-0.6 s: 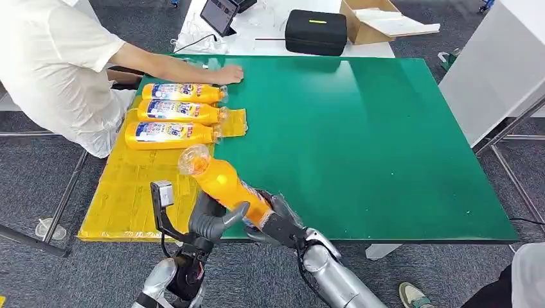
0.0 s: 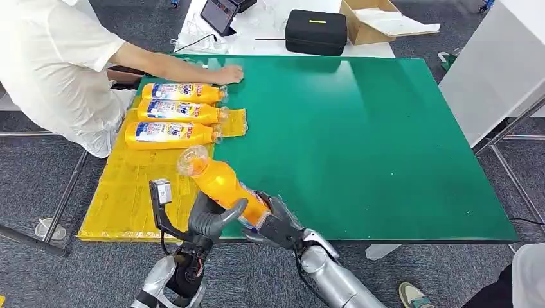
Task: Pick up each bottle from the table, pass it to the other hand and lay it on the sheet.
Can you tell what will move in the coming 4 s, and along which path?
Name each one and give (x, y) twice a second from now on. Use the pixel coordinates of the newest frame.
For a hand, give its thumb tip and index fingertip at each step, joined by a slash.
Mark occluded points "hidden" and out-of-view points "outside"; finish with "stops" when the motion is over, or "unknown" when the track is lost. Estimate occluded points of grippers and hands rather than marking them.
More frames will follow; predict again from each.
orange juice bottle: (227, 189) (216, 185) (206, 182) (187, 176) (153, 168) (173, 177) (190, 180) (195, 182) (195, 181)
left robot hand: (245, 200)/(215, 180) (235, 193)/(203, 177) (226, 187)/(192, 174) (207, 181)/(171, 168) (174, 175)/(136, 156) (178, 191)/(180, 160) (194, 195)/(207, 161) (202, 196)/(216, 161) (236, 205)/(227, 156)
right robot hand: (243, 231)/(252, 190) (249, 226)/(265, 182) (254, 220)/(278, 173) (294, 215)/(324, 166) (382, 212)/(420, 159) (384, 205)/(415, 151) (370, 199)/(393, 144) (363, 198)/(383, 144) (365, 201)/(376, 149)

